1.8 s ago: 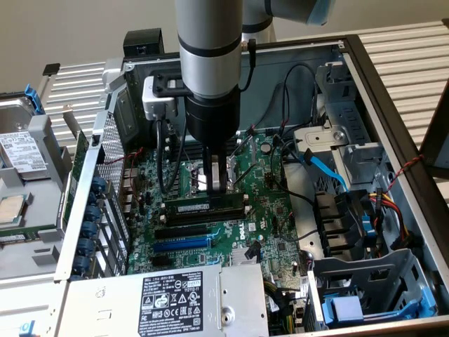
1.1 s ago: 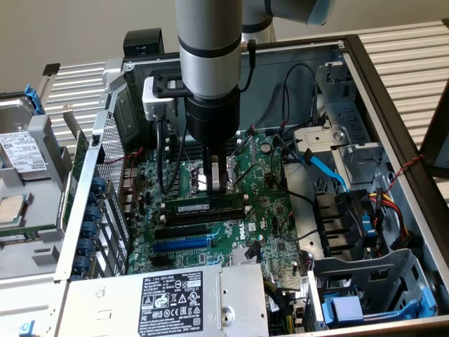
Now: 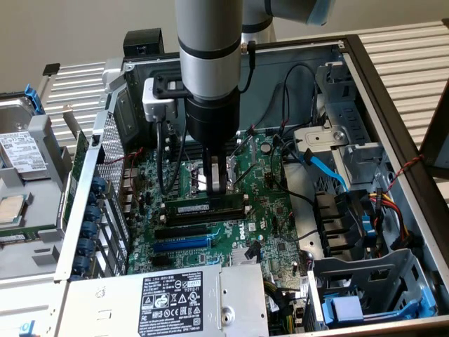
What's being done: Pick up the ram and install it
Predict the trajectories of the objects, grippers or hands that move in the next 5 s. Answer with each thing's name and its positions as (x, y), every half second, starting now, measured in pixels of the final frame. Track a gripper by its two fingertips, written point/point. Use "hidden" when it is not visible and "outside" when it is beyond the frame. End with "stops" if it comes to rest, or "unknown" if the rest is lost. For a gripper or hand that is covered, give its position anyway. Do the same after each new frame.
black robot gripper: (217, 209)/(216, 206) (217, 210)/(216, 207) (217, 211)/(216, 207) (217, 211)/(216, 208) (217, 213)/(216, 206) (217, 214)/(216, 205) (216, 211)/(215, 202) (214, 207)/(214, 198) (213, 202)/(213, 195) stops

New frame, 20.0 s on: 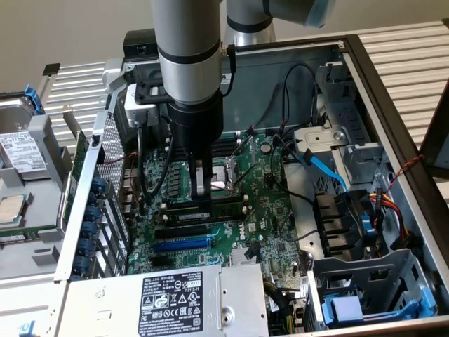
black robot gripper: (205, 209)/(205, 206) (205, 208)/(205, 205) (204, 203)/(204, 200) (203, 200)/(203, 197) stops

